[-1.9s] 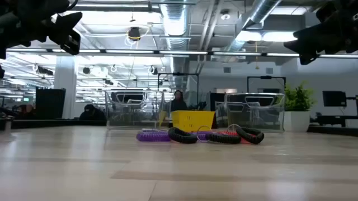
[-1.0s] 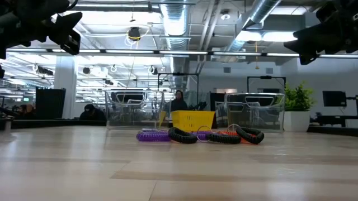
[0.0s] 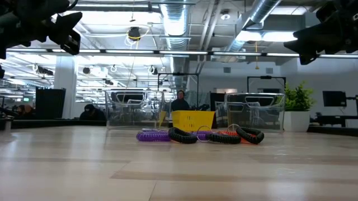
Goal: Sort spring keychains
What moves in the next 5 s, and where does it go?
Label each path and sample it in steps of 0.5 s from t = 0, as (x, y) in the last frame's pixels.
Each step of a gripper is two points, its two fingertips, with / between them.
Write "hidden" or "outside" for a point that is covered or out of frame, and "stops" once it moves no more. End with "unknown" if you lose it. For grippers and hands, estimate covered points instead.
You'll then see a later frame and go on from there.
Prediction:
robot's left gripper: (81, 15)/(69, 5) (81, 15)/(69, 5) (81, 15)/(69, 5) (81, 15)/(69, 4) outside outside outside outside outside (156, 8)/(154, 0) (147, 30)/(145, 24)
robot's right gripper: (293, 37)/(284, 45) (293, 37)/(284, 45) (293, 37)/(284, 45) (293, 37)/(284, 45) (293, 37)/(284, 45) (293, 37)/(284, 45) (292, 39)/(284, 43) (292, 28)/(283, 35) outside outside/(274, 9) (270, 4)/(262, 10)

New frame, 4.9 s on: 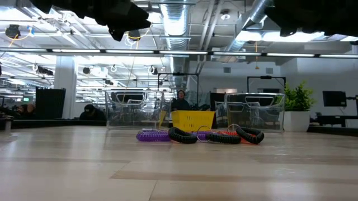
red spring keychain: (219, 134) (219, 134) (219, 134) (219, 134) (219, 134) (219, 134) (219, 134) (219, 134) (219, 134) (213, 134) (211, 133)
robot's left gripper: (149, 26)/(147, 19) (143, 37)/(139, 30) (144, 34)/(141, 27) (145, 30)/(142, 23) (145, 30)/(143, 22) stops
robot's right gripper: (272, 5)/(264, 11) (262, 40)/(254, 45) (241, 60)/(234, 63) (219, 82)/(215, 82) (218, 118)/(216, 115) (218, 130)/(216, 126) (215, 136)/(214, 133) (217, 139)/(216, 137) (216, 138)/(215, 136) (207, 130)/(207, 129) (197, 117)/(197, 115)

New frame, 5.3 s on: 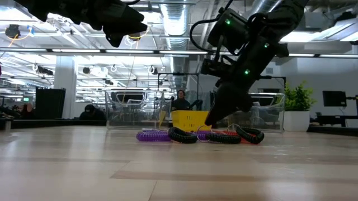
red spring keychain: (210, 133) (210, 133) (208, 133) (206, 133) (205, 133) (205, 125) (203, 110) (199, 99) (194, 88) hidden hidden
robot's right gripper: (207, 125)/(207, 123) (208, 127)/(208, 126) (211, 130)/(211, 129) (208, 133)/(207, 132) (205, 142)/(205, 141) (204, 127)/(204, 127) (201, 102)/(201, 101) (194, 85)/(195, 85) (192, 85)/(193, 85) (192, 86)/(194, 86) (181, 80)/(183, 81)

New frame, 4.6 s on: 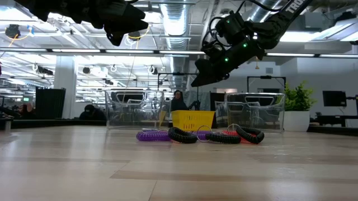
red spring keychain: (182, 137) (182, 137) (182, 137) (182, 137) (182, 137) (183, 123) (183, 105) (184, 93) (191, 100) (198, 107) hidden
robot's left gripper: (147, 25)/(145, 17) (147, 25)/(145, 17) (147, 25)/(145, 17) (148, 24)/(145, 16) (148, 24)/(145, 16) (148, 24)/(145, 16) (148, 24)/(145, 16) (148, 24)/(145, 16) (150, 19)/(147, 12) (153, 1)/outside (155, 0)/outside
robot's right gripper: (192, 86)/(195, 86) (180, 80)/(181, 81) (185, 85)/(184, 86) (171, 124)/(171, 122) (179, 135)/(178, 134) (182, 136)/(182, 136) (181, 116)/(181, 116) (188, 84)/(189, 84) (198, 88)/(198, 87) (196, 105)/(197, 105) (196, 106)/(197, 104)

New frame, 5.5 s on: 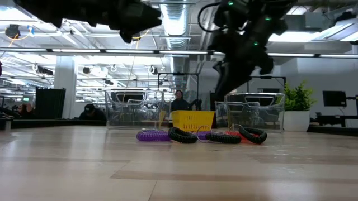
orange spring keychain: (241, 137) (241, 137) (241, 137) (241, 137) (241, 137) (238, 136) (234, 132) (226, 116) (206, 69) hidden hidden
black spring keychain: (252, 135) (252, 135) (252, 135) (252, 135) (252, 135) (256, 135) (262, 135) (264, 133) (261, 137) stops
robot's left gripper: (162, 23)/(161, 16) (167, 38)/(167, 31) (169, 49)/(170, 42) stops
robot's right gripper: (218, 99)/(216, 99) (231, 117)/(229, 117) (235, 116)/(232, 116) (237, 119)/(234, 118) (236, 119)/(233, 119) (233, 140)/(229, 137) (231, 134)/(230, 133) (225, 112)/(225, 112) (204, 62)/(204, 62) (189, 83)/(189, 83) (186, 104)/(189, 104)

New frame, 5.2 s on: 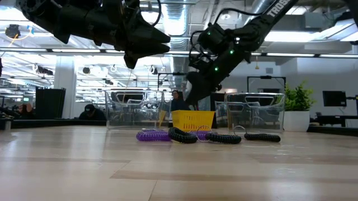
black spring keychain: (261, 137) (261, 137) (261, 137) (261, 137) (261, 137) (261, 137) (261, 137) (260, 137) (267, 133) (273, 129) (278, 126)
robot's left gripper: (169, 49)/(170, 41) (169, 49)/(170, 41) (169, 49)/(170, 41) (170, 46)/(169, 38) (169, 45)/(167, 36) (183, 55)/(182, 48) (190, 54)/(189, 47) stops
robot's right gripper: (186, 103)/(190, 103) (195, 68)/(196, 69) (232, 45)/(231, 47) (259, 80)/(258, 81) (263, 82)/(260, 84) (276, 96)/(270, 98) (263, 131)/(259, 131) (266, 150)/(262, 149) (266, 150)/(265, 150) (268, 145)/(268, 145) (275, 116)/(275, 116)

